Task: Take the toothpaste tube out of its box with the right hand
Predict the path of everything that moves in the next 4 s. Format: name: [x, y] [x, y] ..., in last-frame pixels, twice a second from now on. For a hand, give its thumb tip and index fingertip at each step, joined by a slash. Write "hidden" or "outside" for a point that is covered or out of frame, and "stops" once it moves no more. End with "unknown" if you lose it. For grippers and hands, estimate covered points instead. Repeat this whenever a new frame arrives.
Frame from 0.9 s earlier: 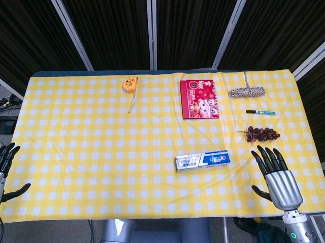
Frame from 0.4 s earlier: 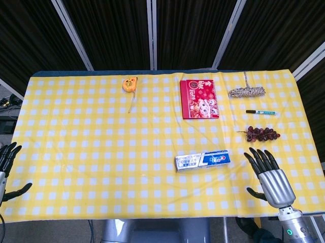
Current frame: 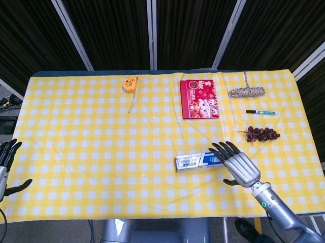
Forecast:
blue and white toothpaste box: [203, 160] [203, 160] [200, 159] [201, 145] [207, 122] [212, 110] [216, 115] [204, 141] [190, 153]
right hand: [223, 180]/[209, 149] [208, 172]/[190, 147] [202, 167]/[191, 148] [202, 154]/[189, 142] [210, 134]/[194, 122] [217, 122]/[199, 111] [217, 126]/[200, 116] [204, 150]/[190, 137] [194, 163]/[175, 141]

